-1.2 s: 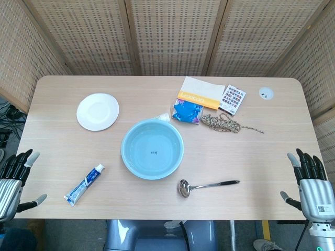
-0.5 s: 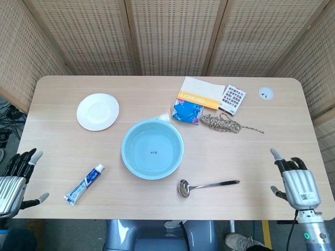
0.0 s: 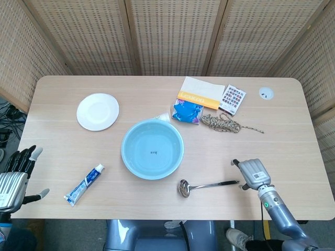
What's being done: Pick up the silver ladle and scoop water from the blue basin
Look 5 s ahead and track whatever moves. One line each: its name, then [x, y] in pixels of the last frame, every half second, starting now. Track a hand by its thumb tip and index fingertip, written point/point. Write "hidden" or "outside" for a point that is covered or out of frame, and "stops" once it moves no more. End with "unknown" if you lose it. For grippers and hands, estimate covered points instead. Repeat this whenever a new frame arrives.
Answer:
silver ladle: [204, 186] [204, 186] [204, 186] [204, 186] [204, 186] [204, 187] [205, 186] [205, 181] [196, 169] [177, 150] [170, 140]
left robot hand: [49, 190]/[42, 149] [48, 191]/[41, 149] [48, 191]/[41, 150] [47, 191]/[40, 150] [47, 191]/[39, 150] [48, 191]/[40, 150] [47, 191]/[40, 150] [47, 191]/[39, 149] [48, 188]/[40, 146] [49, 183]/[41, 142] [47, 179]/[38, 139]
right robot hand: [240, 186]/[232, 164] [235, 188]/[229, 174] [229, 190]/[224, 178] [225, 190]/[221, 179] [225, 190]/[221, 180] [225, 189]/[222, 182] [227, 184]/[224, 179] [227, 175]/[225, 170] [218, 162]/[216, 157] [199, 142]/[197, 138] [186, 135]/[184, 130]

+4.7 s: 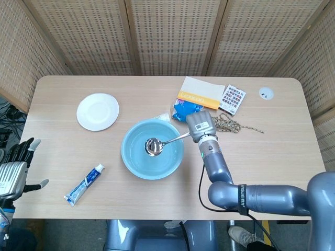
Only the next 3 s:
silver ladle: [174, 140] [168, 140] [164, 139] [164, 145] [166, 151] [170, 141] [171, 137]
right robot hand: [193, 136]/[191, 131] [181, 135]/[180, 130] [177, 134]/[175, 128] [176, 140]/[175, 134] [178, 144]/[177, 139] [183, 139]/[181, 134] [186, 136]/[185, 131]

